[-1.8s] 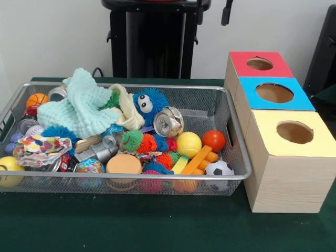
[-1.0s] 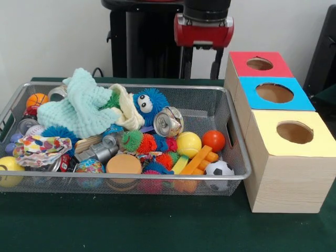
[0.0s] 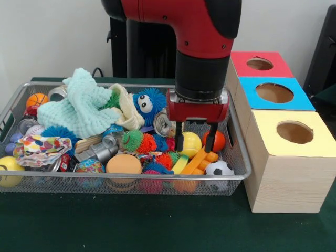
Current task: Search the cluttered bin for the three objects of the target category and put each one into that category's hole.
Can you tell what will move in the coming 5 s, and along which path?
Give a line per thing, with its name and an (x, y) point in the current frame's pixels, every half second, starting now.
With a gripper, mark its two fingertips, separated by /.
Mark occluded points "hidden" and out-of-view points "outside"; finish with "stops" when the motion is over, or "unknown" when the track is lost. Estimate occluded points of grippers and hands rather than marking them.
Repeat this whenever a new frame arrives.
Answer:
gripper: (202, 151)/(180, 151) (201, 170)/(179, 170) (201, 176)/(180, 177) (201, 177)/(180, 178) (202, 177)/(180, 178) (202, 178)/(180, 180) (203, 183)/(181, 185) (216, 213)/(194, 215) (222, 206)/(200, 210) (226, 174)/(204, 178) (231, 119)/(208, 123)

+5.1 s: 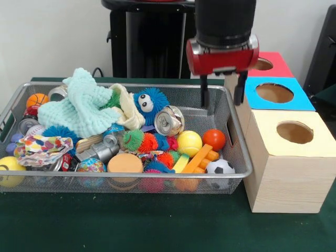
gripper: (231, 103)/(208, 106) (229, 86)/(207, 89) (225, 88)/(205, 91) (221, 94)/(202, 97) (216, 99)/(198, 100) (217, 102)/(200, 102) (221, 104)/(204, 103) (219, 113)/(202, 112) (219, 138)/(201, 135) (222, 147)/(203, 144) (221, 148)/(203, 145)

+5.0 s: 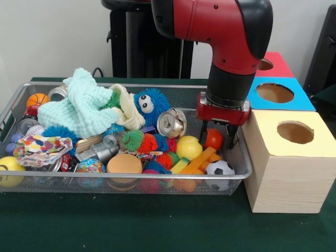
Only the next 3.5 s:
gripper: (222, 147)/(203, 145) (219, 154)/(200, 151) (205, 159)/(186, 156) (204, 160)/(184, 158) (204, 160)/(185, 158) (204, 160)/(185, 159) (204, 165)/(185, 163) (203, 167)/(184, 165)

